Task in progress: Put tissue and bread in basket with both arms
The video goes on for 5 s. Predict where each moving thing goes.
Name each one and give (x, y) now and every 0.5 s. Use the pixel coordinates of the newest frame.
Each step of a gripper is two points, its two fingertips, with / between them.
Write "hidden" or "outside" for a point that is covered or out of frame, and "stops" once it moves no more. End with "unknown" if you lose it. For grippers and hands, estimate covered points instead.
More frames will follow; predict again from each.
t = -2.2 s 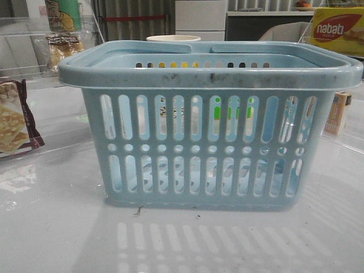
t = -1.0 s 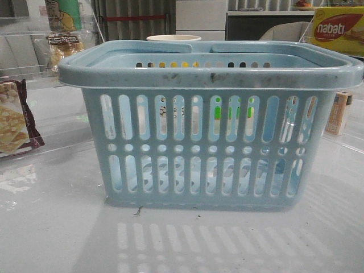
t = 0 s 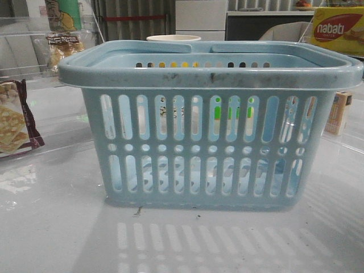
black tissue pack: hidden hidden hidden hidden hidden hidden hidden (223, 84) (264, 176) (261, 178) (261, 178)
right gripper: outside outside outside outside outside outside outside (208, 50)/(234, 52) (215, 25)/(257, 24) outside outside

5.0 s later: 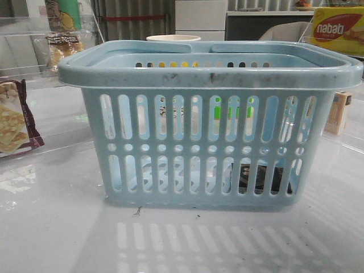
bread in clear wrapper: (65, 52) (65, 52) (65, 52) (65, 52) (66, 51) (61, 39) (63, 3) (133, 13) (151, 69) (169, 125) (179, 154)
left gripper: outside (0, 26)/(5, 26) (8, 27)/(63, 33) (19, 48)/(66, 48) (40, 51)/(63, 50) (41, 36)/(55, 37) outside outside outside outside outside

